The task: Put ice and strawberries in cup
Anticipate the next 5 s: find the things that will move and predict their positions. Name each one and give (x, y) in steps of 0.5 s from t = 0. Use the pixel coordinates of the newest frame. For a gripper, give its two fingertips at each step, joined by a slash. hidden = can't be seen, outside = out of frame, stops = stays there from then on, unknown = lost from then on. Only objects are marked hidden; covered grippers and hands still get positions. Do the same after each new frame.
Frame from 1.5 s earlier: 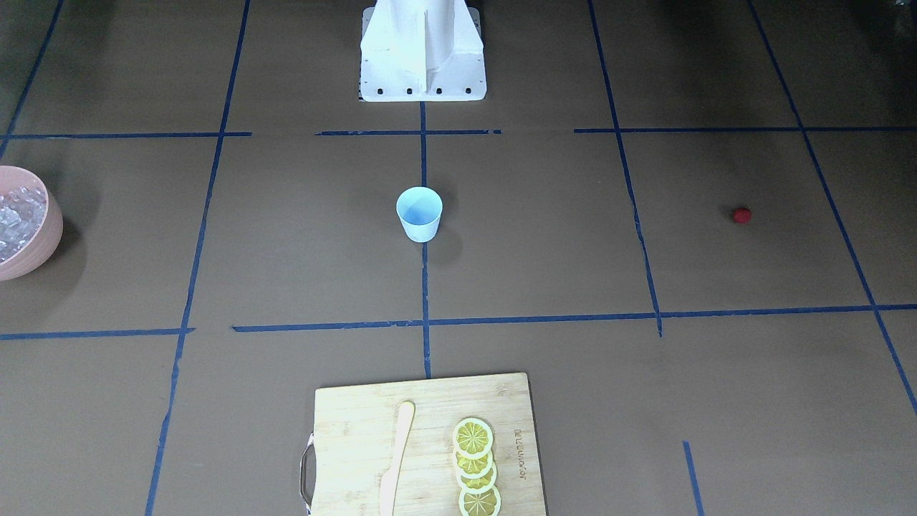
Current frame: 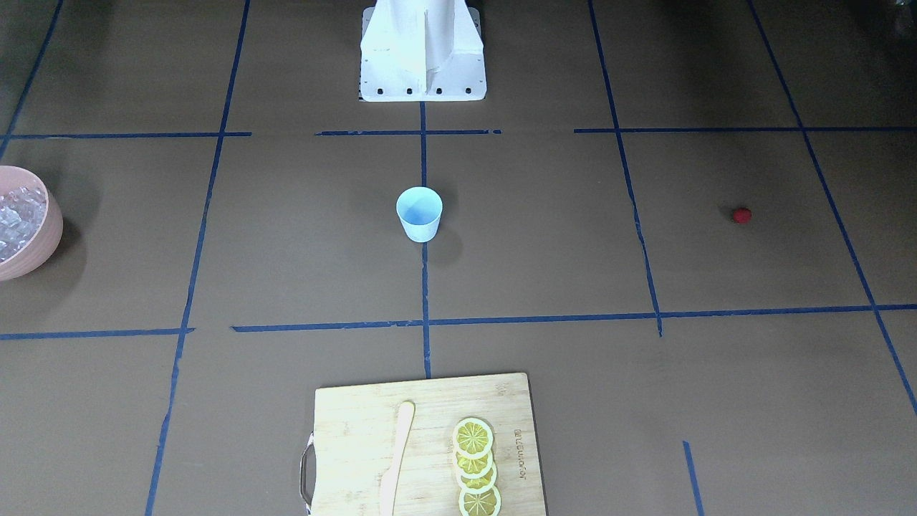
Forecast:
robot's left gripper: outside outside outside outside outside/(912, 166) outside/(904, 167) stops
robot's right gripper: outside outside outside outside outside outside (15, 184)/outside (24, 204)/outside (26, 213)/outside stops

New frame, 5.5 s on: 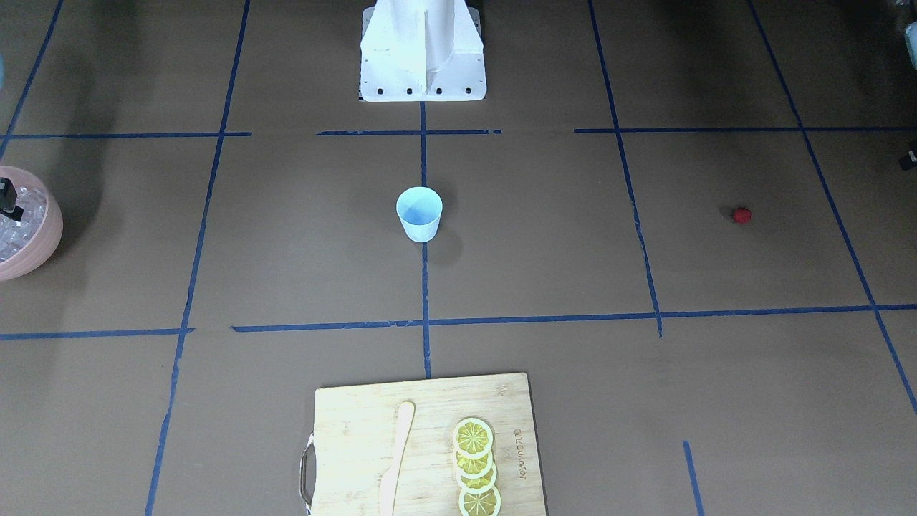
clear ice cube: (11, 216) (58, 205) (105, 194) (179, 187) (283, 184) (387, 181) (419, 187) hidden hidden hidden hidden
robot's right gripper: (19, 217)/(6, 217) (21, 207)/(7, 208) (65, 185)/(52, 185) (247, 181)/(236, 179) (407, 169)/(396, 167) (433, 181)/(423, 178) (431, 189)/(420, 186) (440, 192)/(408, 183) (384, 199)/(349, 189) (238, 193)/(197, 189) (104, 183)/(55, 189)

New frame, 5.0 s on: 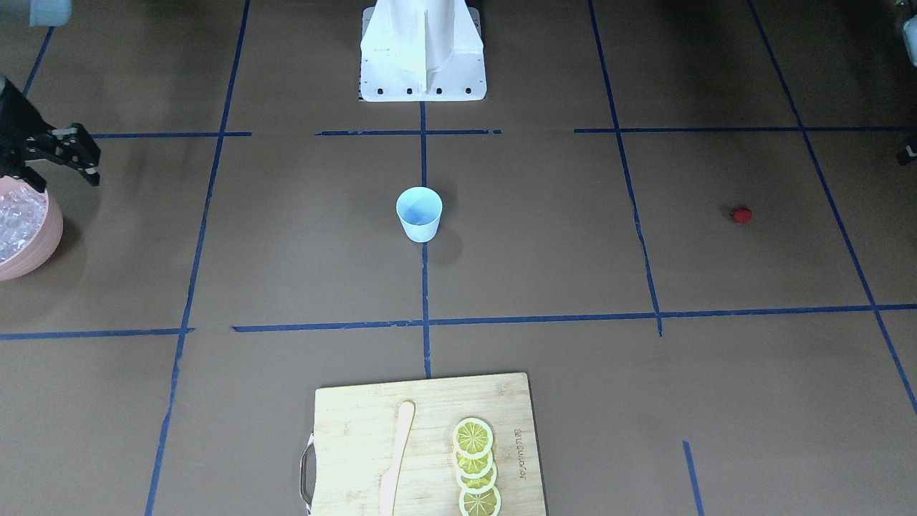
robot's right gripper: (96, 183)/(47, 189) (24, 183)/outside (3, 187)/outside outside outside outside outside outside outside outside outside

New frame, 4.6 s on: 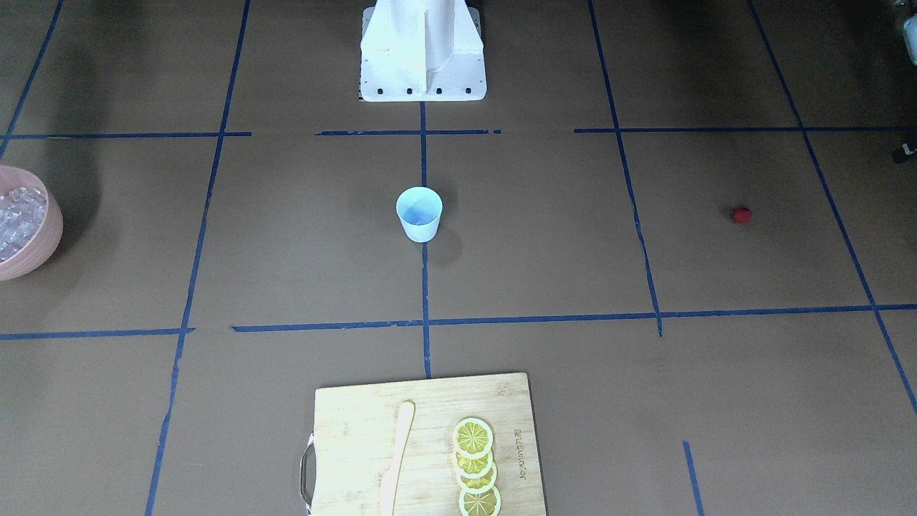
clear ice cube: hidden hidden (90, 175) (216, 177) (342, 180) (407, 188) (415, 201) (418, 213) stops
robot's right gripper: outside outside (135, 172)/(122, 174) (324, 167)/(312, 166) (411, 181)/(400, 179) (425, 196)/(414, 193) (436, 199)/(402, 191) (432, 203)/(394, 193) (372, 193)/(336, 183) (235, 191)/(203, 180) (88, 195)/(50, 183)

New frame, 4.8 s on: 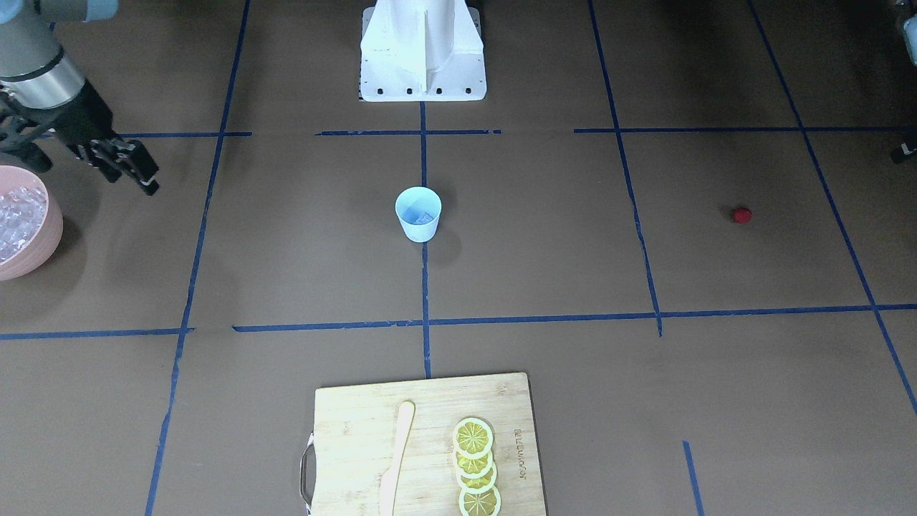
robot's right gripper: (159, 192)/(124, 181) (30, 202)/outside outside outside outside outside outside outside (21, 209)/(14, 205) (211, 199)/(204, 195) (380, 183)/(372, 178)

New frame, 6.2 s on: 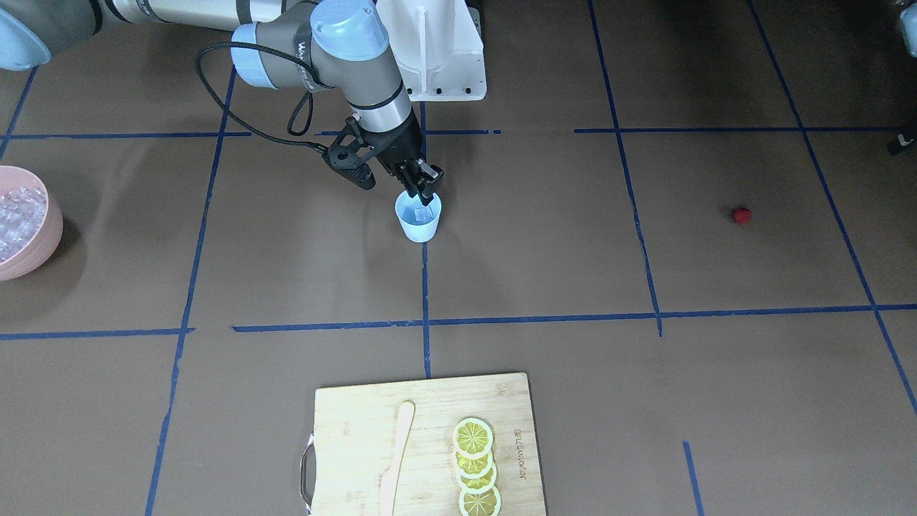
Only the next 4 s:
robot's left gripper: outside/(891, 150) outside/(890, 150) (900, 164)/(855, 160) (811, 185)/(768, 182) (771, 206)/(728, 206) (767, 222)/(725, 221) (759, 228)/(721, 226) (755, 226)/(725, 225) (752, 217)/(726, 215)
robot's right gripper: (430, 202)/(417, 194) (435, 203)/(409, 189) (357, 182)/(322, 161) (255, 163)/(219, 143) (236, 160)/(200, 141) stops

